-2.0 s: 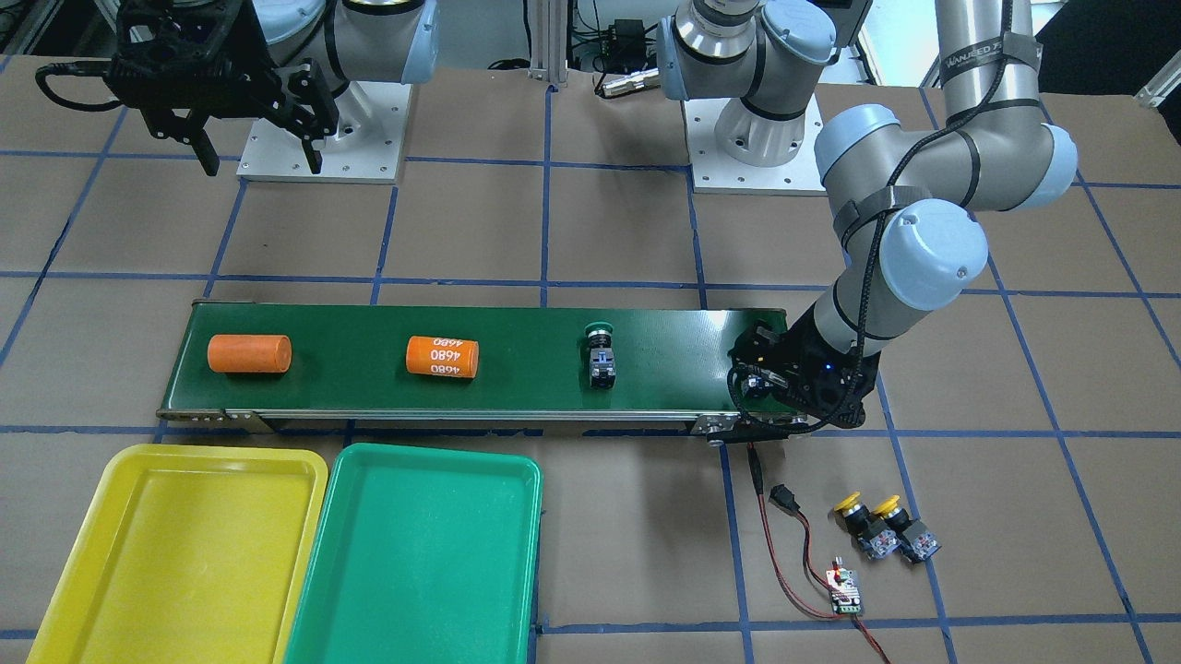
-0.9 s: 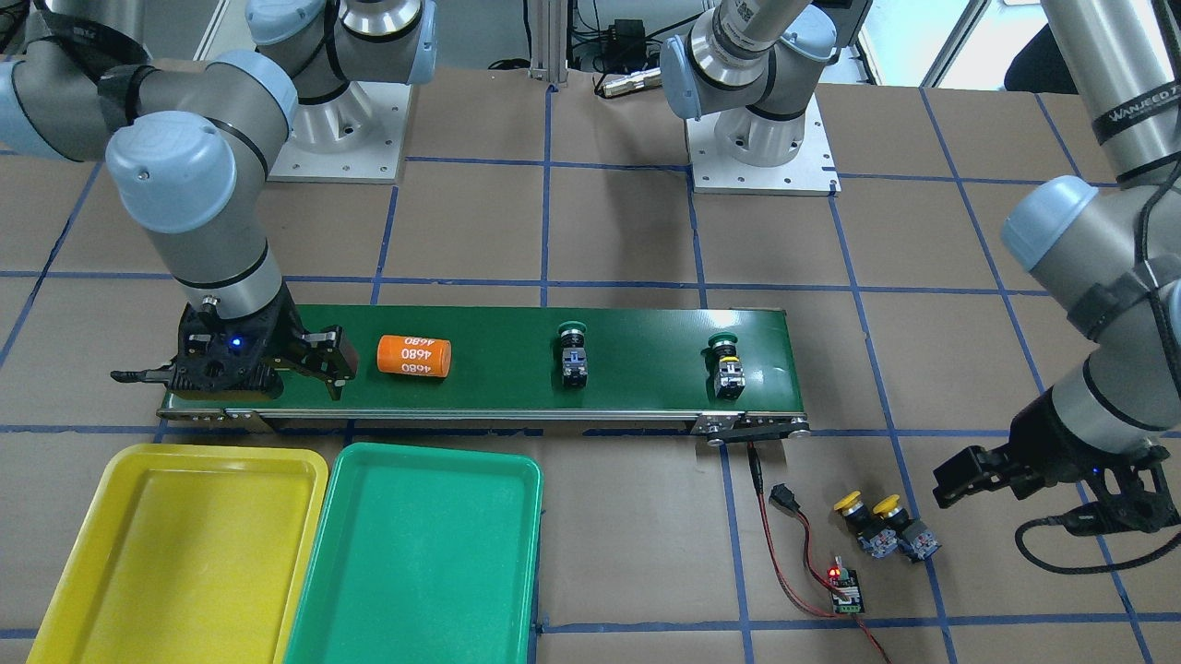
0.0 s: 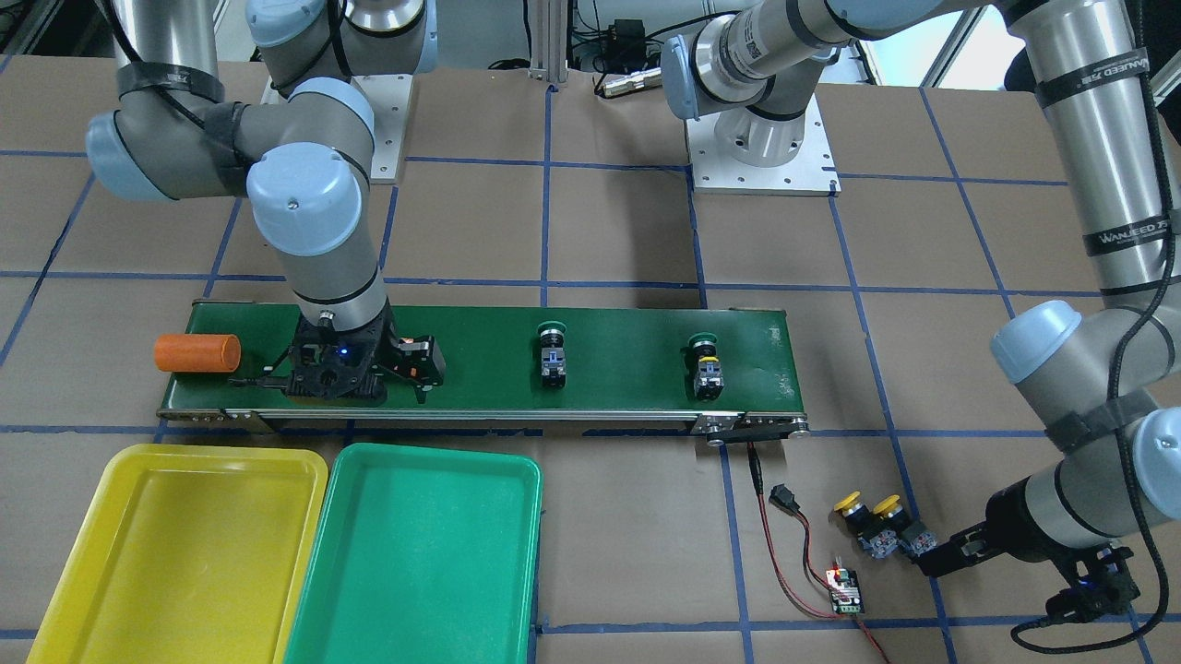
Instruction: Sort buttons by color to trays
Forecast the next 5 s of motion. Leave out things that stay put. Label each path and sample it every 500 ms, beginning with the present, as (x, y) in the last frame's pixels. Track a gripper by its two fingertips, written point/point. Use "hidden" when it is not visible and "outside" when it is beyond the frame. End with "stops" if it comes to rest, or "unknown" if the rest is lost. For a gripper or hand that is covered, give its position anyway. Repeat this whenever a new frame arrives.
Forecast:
plain orange cylinder: (197, 352) (184, 352) (169, 352) (124, 365) (92, 374) stops
orange cylinder with white print: hidden hidden (365, 360) (353, 361) (342, 361) (332, 360) (320, 359) (308, 358) (292, 358) (276, 358) (261, 357)
green push button: (552, 354) (540, 354) (528, 354) (515, 354) (502, 354) (489, 354) (476, 354) (463, 354) (449, 354) (435, 354) (422, 355)
green push button: (705, 365) (693, 365) (681, 365) (669, 365) (657, 365) (644, 365) (631, 365) (618, 365) (604, 365) (590, 364) (577, 363)
yellow push button: (906, 527) (905, 527) (904, 525) (911, 485) (895, 444) (836, 404) (813, 383) (790, 362) (771, 363) (751, 367) (734, 369)
robot's left gripper: (977, 540)/(922, 565) (954, 536)/(903, 563) (935, 540)/(905, 556) (938, 519)/(911, 525) (916, 475)/(885, 469) (843, 435)/(814, 423) (814, 395)/(786, 384) (802, 391)/(774, 381) (781, 390)/(753, 379) (787, 380)/(740, 362) (869, 388)/(797, 368)
robot's right gripper: (416, 397)/(342, 395) (430, 386)/(358, 376) (386, 378)/(313, 370) (383, 371)/(311, 365) (388, 367)/(317, 360) (389, 364)/(319, 358) (389, 363)/(318, 356) (389, 362)/(318, 355) (389, 364)/(316, 357) (393, 363)/(321, 357) (423, 353)/(352, 347)

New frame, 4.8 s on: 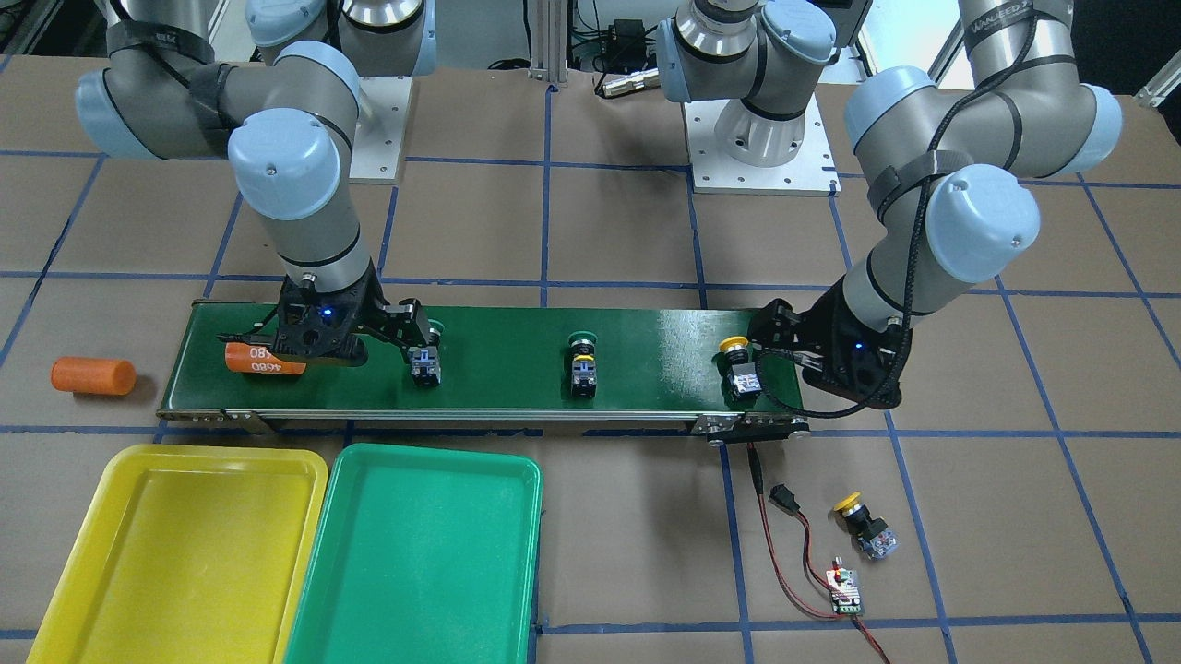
orange cylinder with white print: (266, 358) (251, 355) (237, 354) (223, 352) (209, 352) (194, 351) (179, 351) (158, 350) (137, 348) (151, 337) (157, 332)
green push button: (426, 354) (412, 355) hidden hidden hidden hidden (391, 577) stops
green push button: (581, 363) (568, 363) (555, 363) (541, 363) (527, 363) (513, 363) (500, 363) (486, 363) (472, 363) (459, 363) (445, 366)
yellow push button: (738, 369) (725, 369) (712, 369) (699, 369) (686, 368) (673, 368) (660, 367) (647, 367) (632, 367) (620, 367) (607, 367)
yellow push button: (865, 526) (865, 526) (865, 526) (865, 526) (865, 526) (865, 526) (865, 526) (873, 518) (883, 506) (849, 415) (812, 375)
robot's left gripper: (828, 381)/(760, 358) (956, 418)/(877, 405) (991, 472)/(912, 463) (981, 505)/(905, 500) (945, 524)/(879, 531) (927, 528)/(867, 543) (908, 522)/(853, 542) (891, 532)/(864, 542) (903, 524)/(873, 530) (887, 440)/(854, 440) (810, 396)/(778, 388)
robot's right gripper: (407, 357)/(335, 352) (438, 354)/(369, 347) (419, 361)/(378, 358) (403, 407)/(377, 405) (387, 526)/(355, 524) (376, 517)/(293, 508) (364, 394)/(280, 385) (370, 342)/(297, 337) (407, 332)/(337, 327) (454, 332)/(386, 326) (462, 343)/(396, 337)

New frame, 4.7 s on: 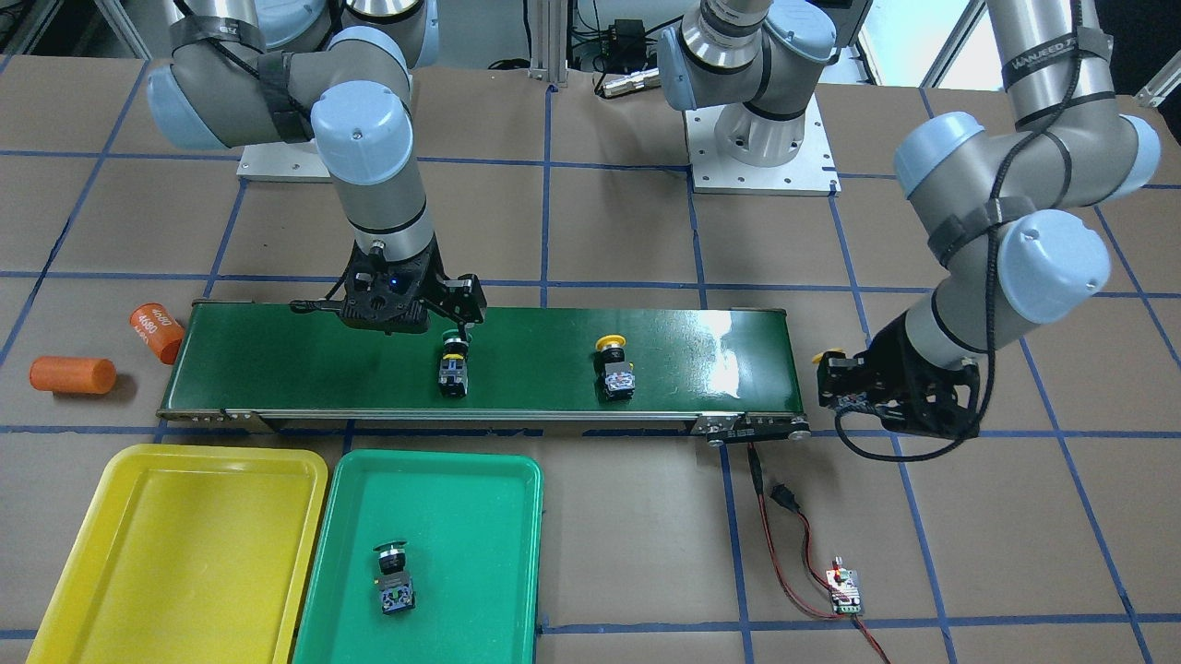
green push button: (454, 363) (440, 368) (426, 373) (412, 459) (428, 512) (445, 552) stops
yellow push button: (614, 367) (601, 367) (589, 367) (576, 365) (563, 365) (550, 365) (538, 365) (526, 365) (513, 365) (500, 365) (487, 365)
yellow push button: (836, 380) (797, 373) (758, 365) (758, 365) (748, 364) (736, 363) (726, 363) (714, 363) (702, 363) (690, 363) (676, 363)
robot's left gripper: (855, 408)/(823, 404) (791, 397)/(759, 387) (779, 388)/(748, 375) (777, 384)/(747, 371) (805, 389)/(744, 364) (833, 340)/(761, 317) (849, 237)/(771, 221) (870, 198)/(786, 190) (889, 216)/(803, 214) (879, 212)/(795, 214) (864, 213)/(782, 221)
robot's right gripper: (460, 335)/(392, 329) (462, 351)/(398, 346) (444, 371)/(416, 369) (430, 443)/(405, 442) (431, 528)/(388, 526) (368, 479)/(284, 475) (322, 386)/(243, 383) (337, 382)/(264, 379) (339, 385)/(267, 382) (338, 389)/(264, 386) (349, 389)/(275, 387)

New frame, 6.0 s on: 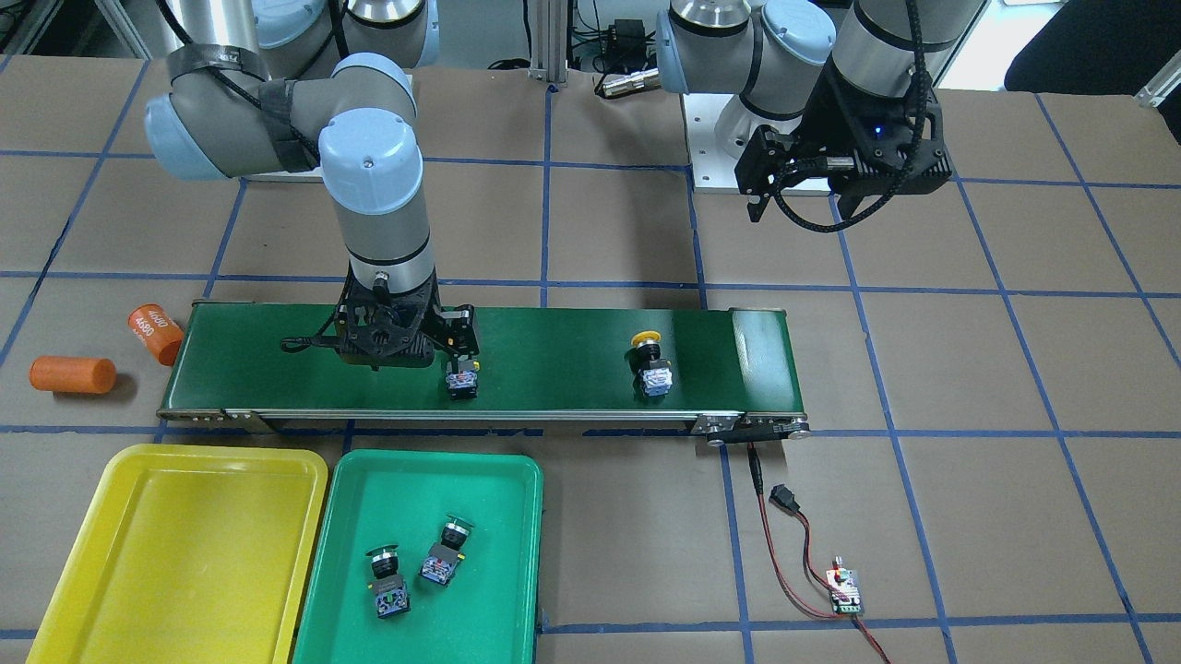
yellow push button: (461, 365) (448, 368) (434, 371) (393, 408) (319, 487) (257, 553) stops
yellow push button: (650, 363) (637, 363) (625, 363) (612, 363) (598, 363) (585, 363) (572, 363) (558, 363) (544, 363) (531, 362) (517, 361)
robot's right gripper: (451, 368)/(379, 364) (462, 365)/(391, 362) (458, 372)/(399, 370) (423, 401)/(391, 400) (300, 493)/(264, 492) (257, 519)/(194, 516) (280, 413)/(190, 412) (354, 353)/(272, 355) (368, 360)/(293, 361) stops

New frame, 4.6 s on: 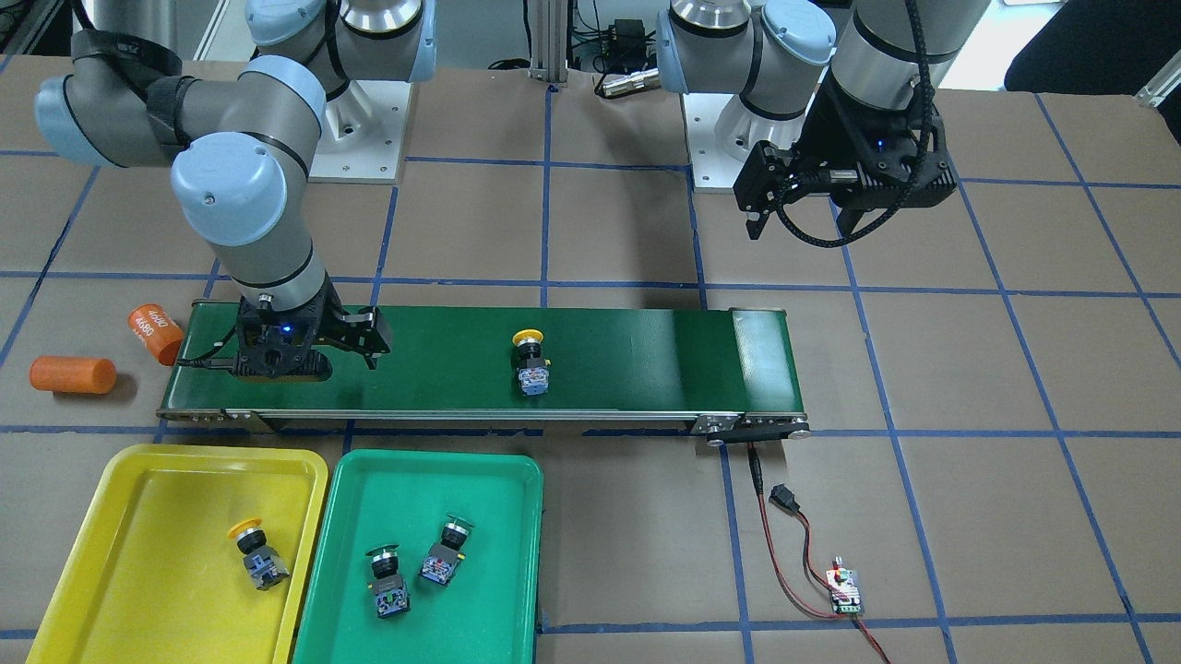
yellow push button: (530, 361) (516, 361) (502, 361) (489, 361) (476, 361) (463, 361) (449, 361) (436, 361) (422, 361) (410, 361) (398, 362)
robot's left gripper: (836, 232)/(754, 235) (839, 232)/(756, 234) (841, 230)/(759, 233) (841, 235)/(760, 238) (842, 236)/(761, 240) (841, 238)/(761, 242) (842, 243)/(761, 247) (843, 243)/(761, 247) (845, 242)/(763, 245) (850, 242)/(768, 246) (858, 241)/(777, 246)
robot's right gripper: (370, 362)/(296, 363) (370, 363)/(297, 363) (370, 364)/(297, 364) (370, 364)/(297, 364) (370, 364)/(298, 364) (371, 364)/(298, 364) (371, 365)/(299, 365) (372, 364)/(301, 365) (375, 362)/(303, 361) (392, 349)/(319, 350) (418, 355)/(346, 358)

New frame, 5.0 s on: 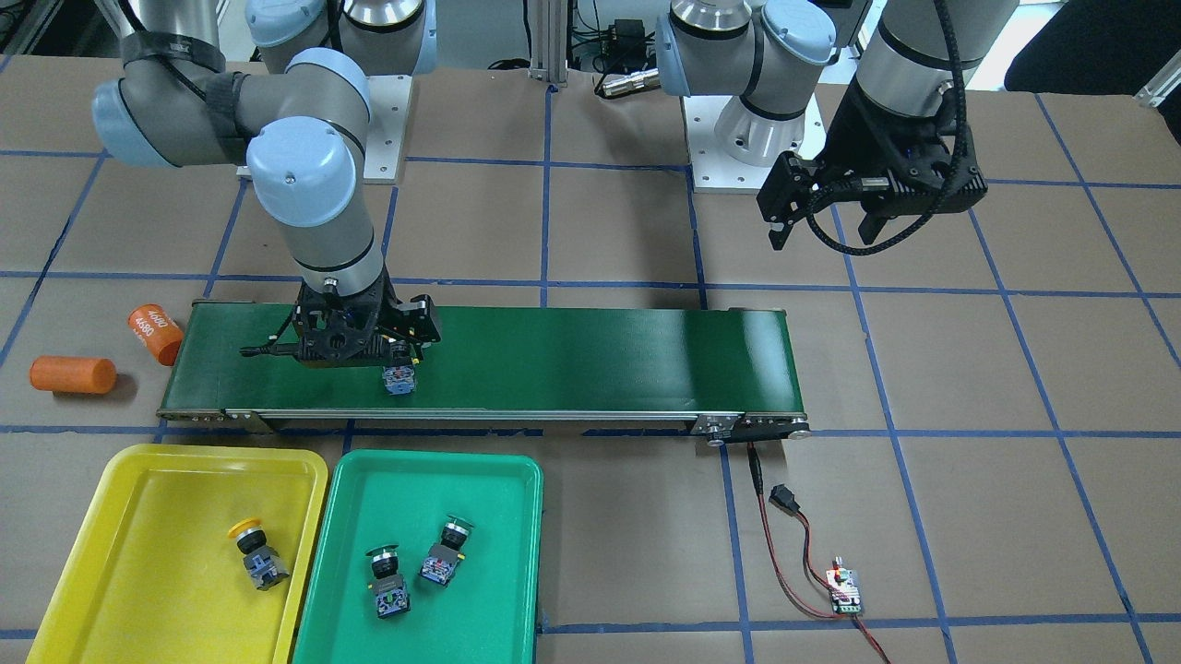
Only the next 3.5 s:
yellow push button: (257, 553) (257, 553) (257, 553) (257, 553) (252, 562) (244, 578) (238, 588) (238, 588)
yellow push button: (399, 361) (389, 366) (380, 371) (302, 440) (271, 477) (275, 490) (277, 500) (277, 500)
robot's right gripper: (417, 354)/(345, 357) (419, 377)/(352, 381) (395, 389)/(363, 390) (336, 440)/(300, 441) (239, 521)/(195, 522) (239, 502)/(149, 504) (281, 415)/(184, 422) (299, 279)/(195, 285)

